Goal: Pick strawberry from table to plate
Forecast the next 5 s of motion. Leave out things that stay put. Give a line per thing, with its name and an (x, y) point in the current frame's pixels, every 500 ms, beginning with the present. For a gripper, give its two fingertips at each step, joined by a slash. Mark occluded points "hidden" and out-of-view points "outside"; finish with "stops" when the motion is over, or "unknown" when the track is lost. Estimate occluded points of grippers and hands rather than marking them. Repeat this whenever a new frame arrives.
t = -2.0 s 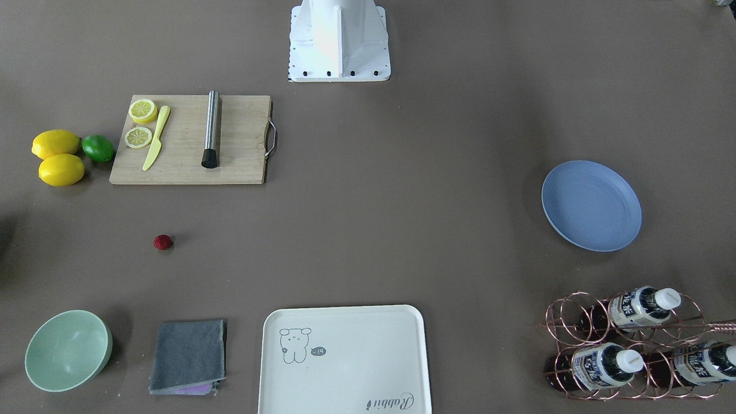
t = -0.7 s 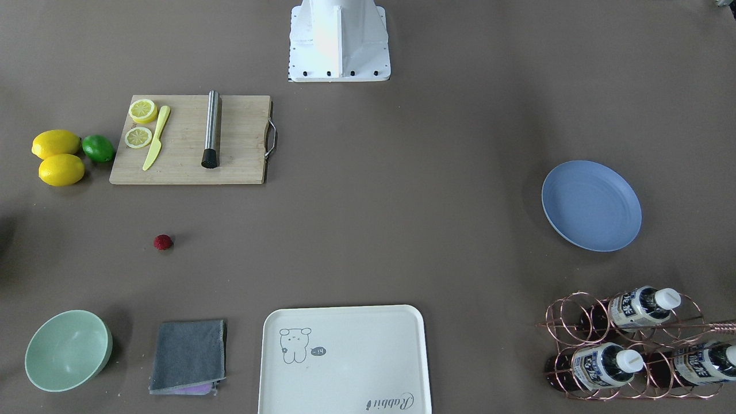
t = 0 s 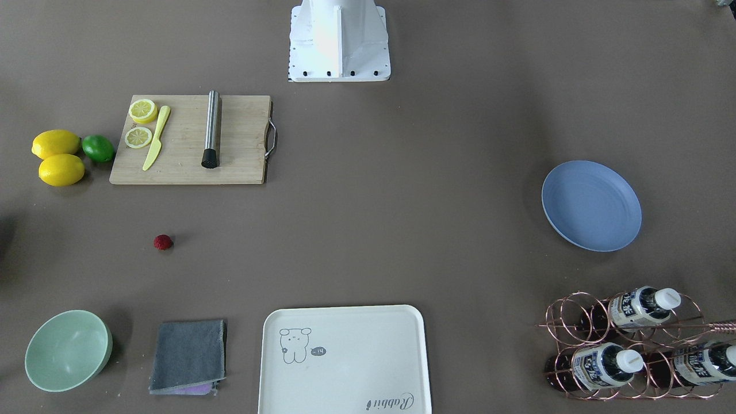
blue plate: (591, 206) (591, 206) (591, 206) (590, 206) (587, 206) (582, 206) (557, 206) (478, 214) (403, 218) (367, 218) (355, 216)
robot's left gripper: outside outside (730, 213)/(690, 203) (676, 219)/(640, 209) (657, 222)/(627, 215) (629, 218)/(627, 217) (606, 216)/(605, 216) (536, 219)/(535, 219) (451, 223)/(450, 223) (404, 215)/(403, 215) (396, 212)/(395, 212)
robot's right gripper: outside outside outside (42, 207)/outside (50, 207)/outside stops

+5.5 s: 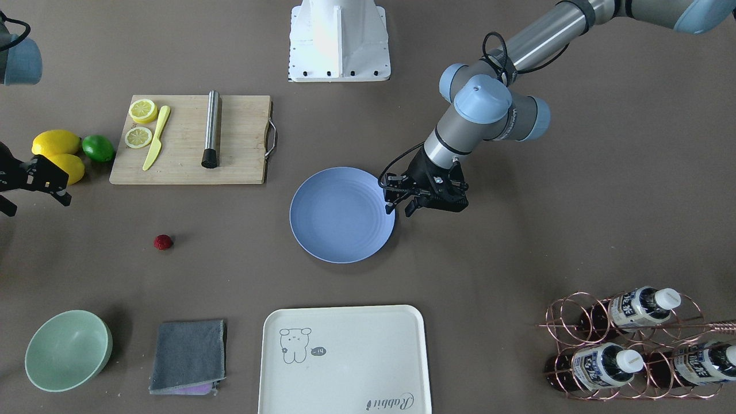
red strawberry: (163, 241) (163, 241) (163, 241) (163, 241) (163, 241) (164, 241) (166, 241) (168, 241) (215, 221) (265, 202) (331, 194)
robot's left gripper: (409, 214)/(390, 210) (509, 221)/(473, 215) (681, 221)/(638, 212) outside outside outside outside outside outside stops
robot's right gripper: (59, 205)/(7, 214) (94, 208)/(43, 218) (140, 213)/(92, 220) (169, 232)/(121, 238) (165, 246)/(122, 250) (170, 252)/(131, 256) (175, 250)/(140, 252) (172, 247)/(157, 247) (205, 223)/(189, 223) (284, 205)/(268, 204) (336, 202)/(321, 200)

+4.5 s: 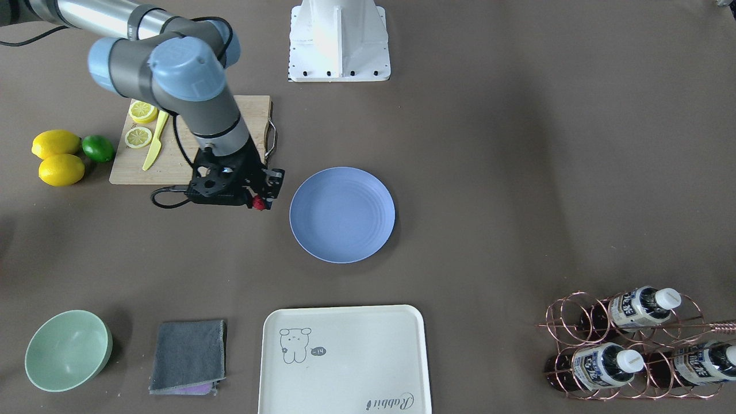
red strawberry: (260, 202) (326, 195) (333, 200) (335, 207) (337, 211) stops
robot's right gripper: (276, 207)/(261, 206) (334, 200)/(319, 199) (343, 216)/(329, 214) (341, 219)/(327, 217) (341, 220)/(325, 218) (351, 222)/(309, 219) (265, 238)/(215, 237) (65, 233)/(1, 242) outside outside outside

